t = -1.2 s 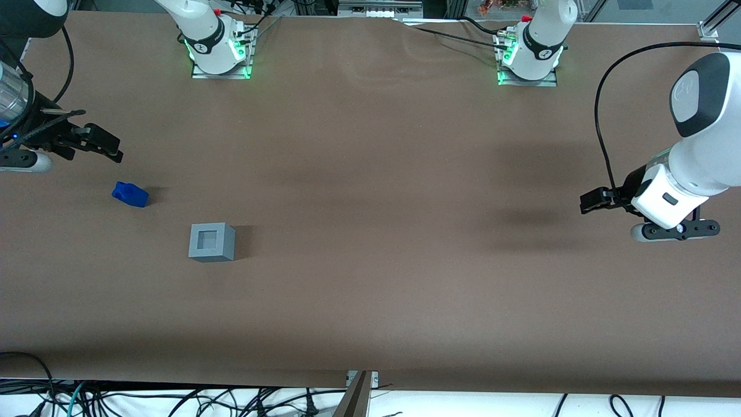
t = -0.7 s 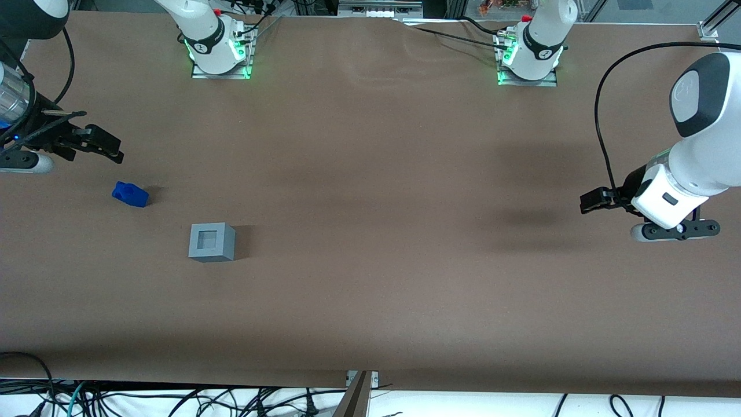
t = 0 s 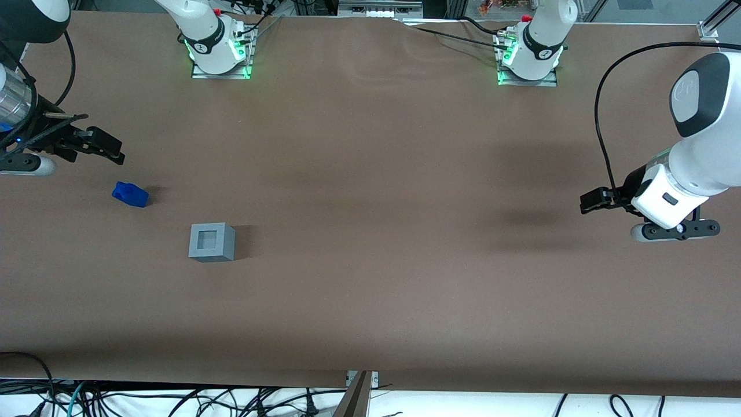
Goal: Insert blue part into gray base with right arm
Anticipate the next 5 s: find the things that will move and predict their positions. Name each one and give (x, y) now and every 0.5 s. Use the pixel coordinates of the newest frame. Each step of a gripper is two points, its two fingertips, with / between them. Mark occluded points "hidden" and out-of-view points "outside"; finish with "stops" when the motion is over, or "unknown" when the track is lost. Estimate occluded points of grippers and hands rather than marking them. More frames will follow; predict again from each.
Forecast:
blue part: (131, 195) (131, 195) (131, 195) (131, 195) (131, 195) (131, 195) (131, 195) (127, 196) (121, 197) (118, 208) (164, 223)
gripper: (78, 159)/(121, 161) (78, 159)/(121, 161) (73, 156)/(114, 162) (67, 169)/(104, 177) (84, 183)/(117, 190) (101, 192)/(132, 198) (108, 192)/(138, 197) (116, 193)/(132, 197) (107, 195)/(124, 199) (100, 208)/(121, 208) (164, 217)/(184, 217)

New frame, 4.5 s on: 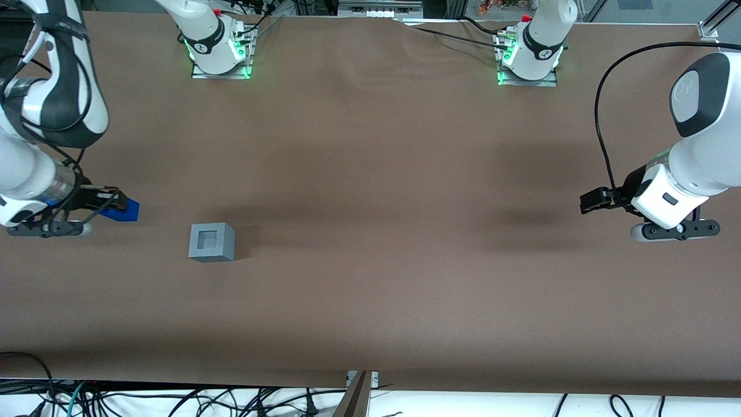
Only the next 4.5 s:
blue part: (120, 210) (167, 224) (196, 235) (201, 238) stops
gripper: (103, 209)/(124, 209) (166, 218)/(187, 218) (181, 234)/(201, 234) (185, 237)/(204, 237) (186, 237)/(205, 237) (186, 239)/(205, 238) (187, 239)/(206, 238) (187, 239)/(206, 239) (189, 240)/(208, 240) (175, 243)/(210, 243)

